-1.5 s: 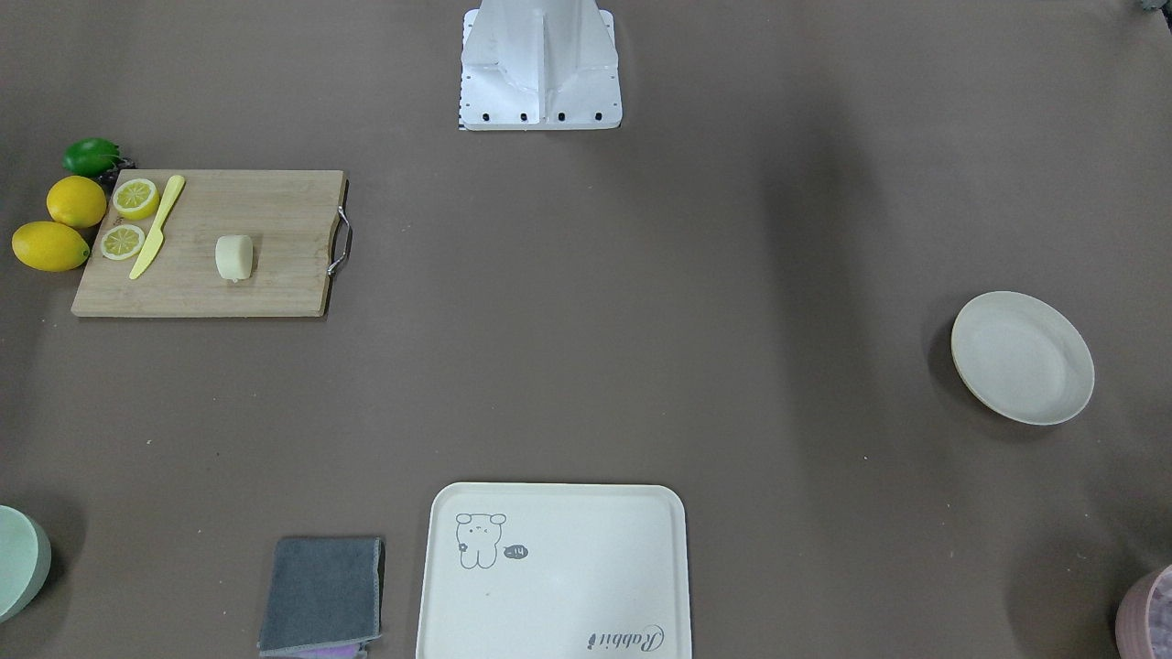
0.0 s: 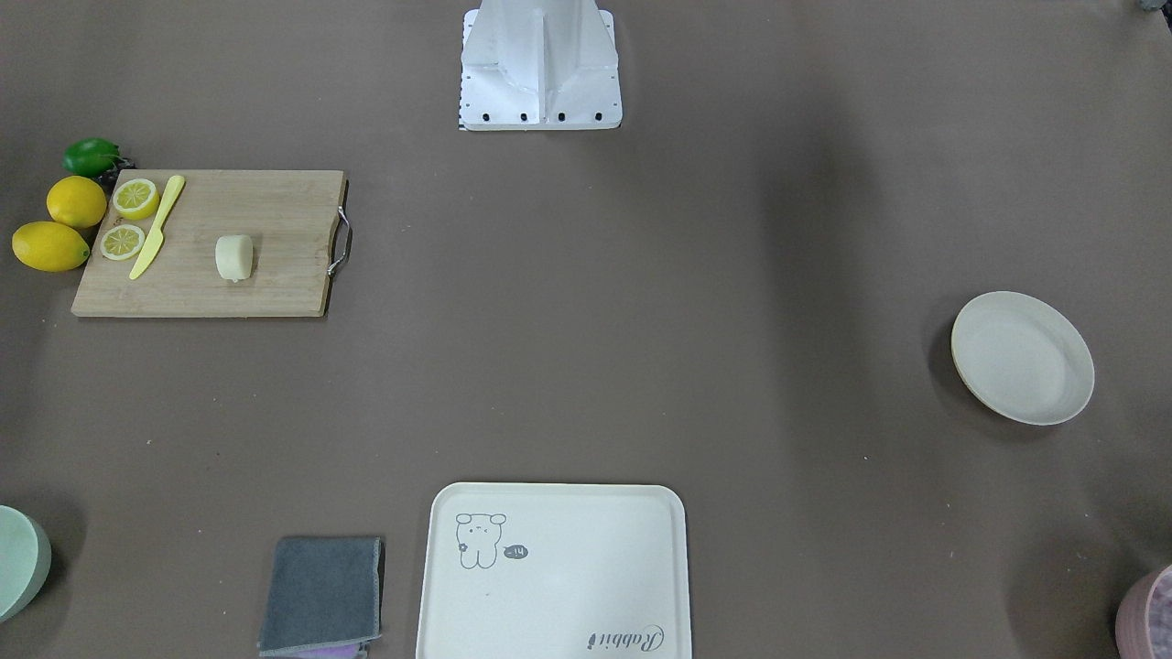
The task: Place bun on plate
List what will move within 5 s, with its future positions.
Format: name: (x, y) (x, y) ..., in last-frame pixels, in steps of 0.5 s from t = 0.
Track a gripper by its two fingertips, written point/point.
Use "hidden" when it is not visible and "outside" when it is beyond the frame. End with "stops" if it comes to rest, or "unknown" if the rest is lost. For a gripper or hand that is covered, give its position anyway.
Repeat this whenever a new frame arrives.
round white plate: (1022, 357) (1022, 357) (1022, 357) (1022, 357) (1022, 357) (984, 355) (918, 352) (853, 349) (768, 336) (668, 316) (567, 295)
robot's left gripper: outside outside outside/(1163, 266) (1154, 331)/(1094, 332) (1123, 351)/(1065, 354) (1104, 358)/(1058, 362) (1075, 365)/(1071, 366) (994, 354)/(991, 355) (758, 296)/(756, 296) (609, 257)/(606, 257) (585, 267)/(582, 267)
robot's right gripper: outside outside outside outside outside outside outside outside outside (63, 213)/outside (172, 221)/(103, 240)

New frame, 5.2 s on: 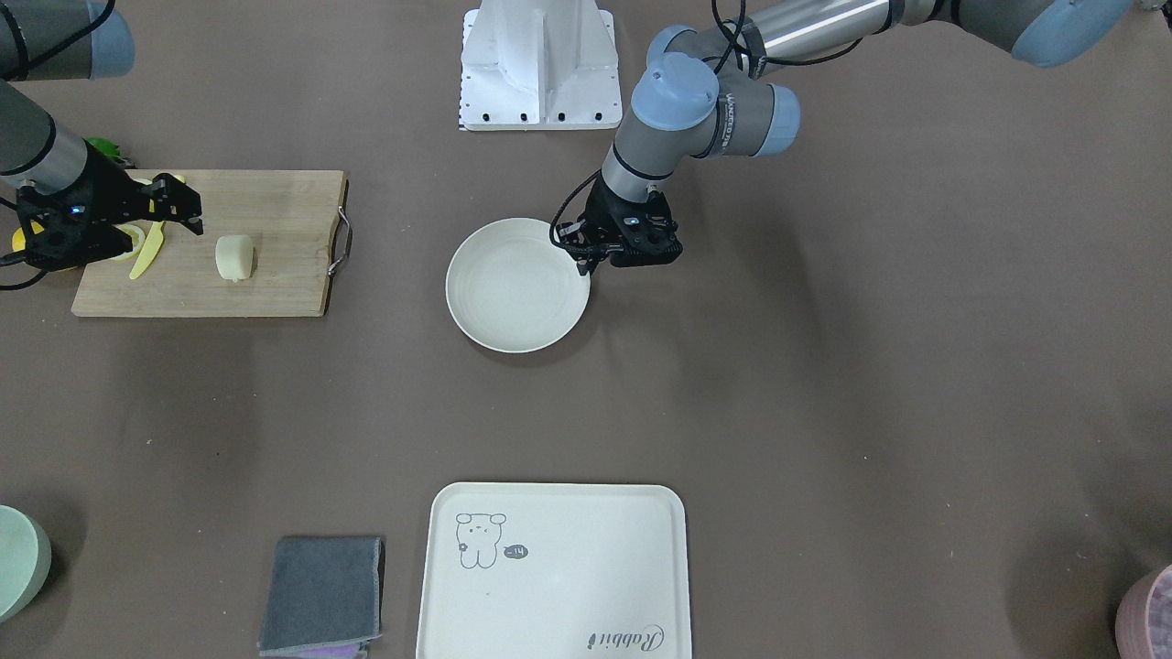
small pale bun: (234, 258) (234, 258) (234, 258) (234, 258) (277, 263) (321, 268) hidden hidden hidden hidden hidden
robot's left gripper: (585, 270)/(582, 270) (588, 271)/(584, 272) (605, 264)/(568, 266) (617, 261)/(567, 264) (621, 260)/(570, 263) (668, 254)/(618, 257) (794, 257)/(741, 259) (855, 256)/(800, 258) (858, 258)/(802, 260) (864, 259)/(808, 261) (921, 263)/(863, 262)
robot's right gripper: (197, 224)/(131, 239) (241, 237)/(178, 250) (257, 249)/(198, 262) (254, 250)/(211, 260) (252, 253)/(232, 258) (320, 259)/(301, 265) (458, 273)/(438, 279) (516, 289)/(496, 294) (525, 292)/(503, 298) (535, 291)/(489, 302) (444, 320)/(376, 338)

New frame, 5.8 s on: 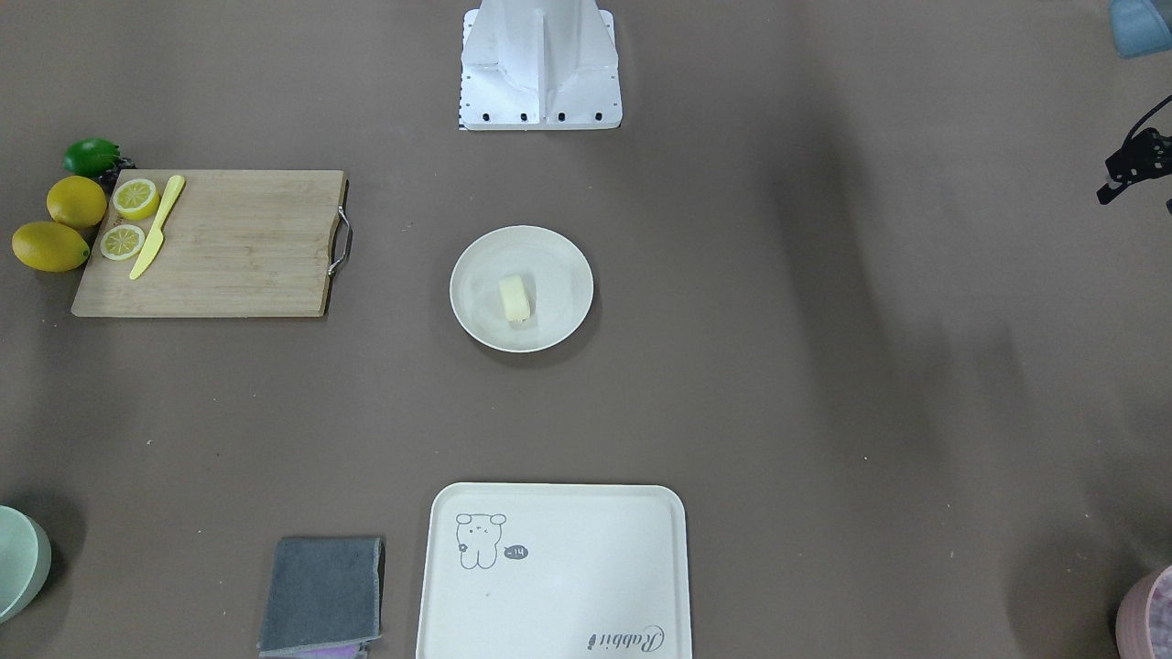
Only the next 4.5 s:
robot's left gripper: (1167, 211)/(1102, 201) outside/(1115, 194) outside/(1113, 217) outside/(1116, 211) outside/(1164, 210) outside stops

